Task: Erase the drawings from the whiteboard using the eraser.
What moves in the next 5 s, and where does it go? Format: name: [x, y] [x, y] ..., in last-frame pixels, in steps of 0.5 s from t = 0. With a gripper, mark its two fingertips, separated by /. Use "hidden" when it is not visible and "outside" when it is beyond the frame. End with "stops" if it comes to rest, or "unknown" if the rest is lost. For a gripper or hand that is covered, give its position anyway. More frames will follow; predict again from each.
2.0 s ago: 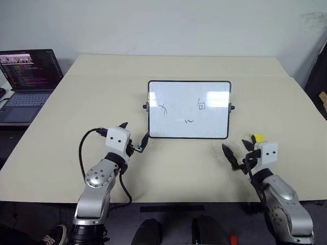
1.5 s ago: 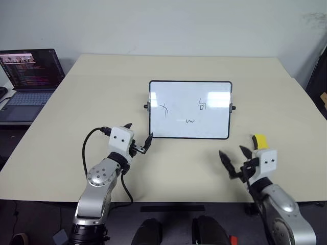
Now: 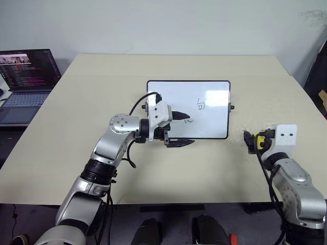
yellow and black eraser: [259, 141] [259, 141] [259, 139] [248, 134] [189, 114] [157, 100] [165, 112] [164, 113] [167, 104] [195, 127] [209, 129]
left gripper: [190, 117]/[195, 141] [199, 124]/[202, 150] [198, 125]/[201, 150] [163, 120]/[173, 140] [133, 107]/[150, 120] [131, 105]/[148, 117] [137, 105]/[154, 118] [144, 106]/[159, 120] [147, 110]/[162, 124] [154, 114]/[168, 129] [162, 110]/[176, 126]
right gripper: [244, 131]/[266, 131] [249, 134]/[268, 134] [251, 133]/[264, 132] [239, 131]/[252, 130] [178, 113]/[192, 108] [151, 102]/[162, 96] [159, 115]/[169, 109] [158, 116]/[168, 110] [158, 105]/[170, 99] [185, 126]/[196, 120] [198, 128]/[210, 122]

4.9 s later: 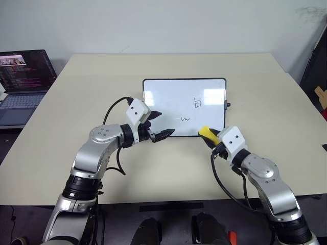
yellow and black eraser: [209, 135] [208, 105] [199, 95] [199, 106] [198, 117] [204, 105] [198, 114] [195, 104] [196, 113] [195, 102] [197, 105]
left gripper: [162, 113]/[175, 130] [163, 99]/[178, 113] [167, 100]/[180, 114] [167, 101]/[180, 115] [167, 101]/[180, 115] [165, 104]/[180, 118] [164, 105]/[179, 119] [161, 107]/[175, 120] [160, 107]/[174, 120] stops
right gripper: [198, 134]/[209, 128] [199, 103]/[211, 99] [193, 96]/[204, 91] [192, 108]/[203, 102] [192, 120]/[202, 113] [199, 107]/[209, 100] [193, 117]/[203, 110] [190, 107]/[200, 100] [190, 116]/[201, 109] [190, 105]/[200, 98] [191, 108]/[202, 101]

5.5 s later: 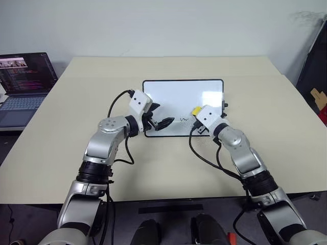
yellow and black eraser: [199, 113] [200, 127] [201, 146] [185, 124] [185, 120] [199, 122] [187, 118] [191, 116] [217, 118] [243, 119] [251, 133]
left gripper: [160, 105]/[175, 118] [150, 112]/[165, 124] [136, 121]/[152, 132] [143, 115]/[159, 128] [146, 112]/[161, 126] [143, 113]/[158, 126] [143, 115]/[158, 127] [151, 114]/[165, 128] [169, 111]/[181, 129] [188, 108]/[197, 129] [222, 118]/[226, 143]
right gripper: [194, 115]/[204, 109] [191, 127]/[203, 122] [189, 144]/[201, 139] [177, 125]/[186, 117] [179, 123]/[188, 115] [194, 125]/[203, 118] [182, 121]/[191, 114] [185, 119]/[195, 112] [210, 118]/[221, 114] [235, 118]/[248, 115] [244, 132]/[256, 128]

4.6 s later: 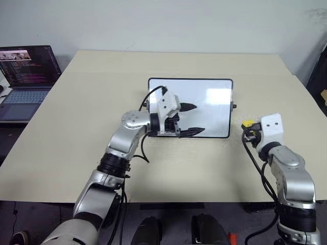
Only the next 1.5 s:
yellow and black eraser: [249, 127] [251, 133] stops
left gripper: [197, 107]/[205, 129] [222, 119]/[226, 143] [212, 115]/[218, 138] [168, 100]/[185, 114]
right gripper: [242, 125]/[254, 123] [244, 131]/[258, 127] [241, 127]/[262, 125] [232, 118]/[255, 117]

